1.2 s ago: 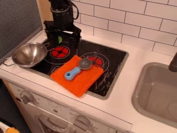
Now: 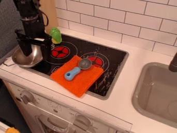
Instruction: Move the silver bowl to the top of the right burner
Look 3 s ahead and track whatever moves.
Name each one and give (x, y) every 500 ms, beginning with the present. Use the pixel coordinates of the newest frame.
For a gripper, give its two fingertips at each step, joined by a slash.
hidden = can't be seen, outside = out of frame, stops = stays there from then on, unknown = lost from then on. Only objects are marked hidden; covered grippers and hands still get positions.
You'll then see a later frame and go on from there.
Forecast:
silver bowl: (29, 55) (30, 55) (30, 55) (31, 58) (60, 49) (88, 41) (93, 44)
black robot gripper: (27, 56)/(47, 59) (33, 59)/(47, 63) (39, 62)/(47, 66) (41, 58)/(46, 61) (69, 45)/(73, 47) (95, 37)/(99, 39) (101, 44)/(106, 47)

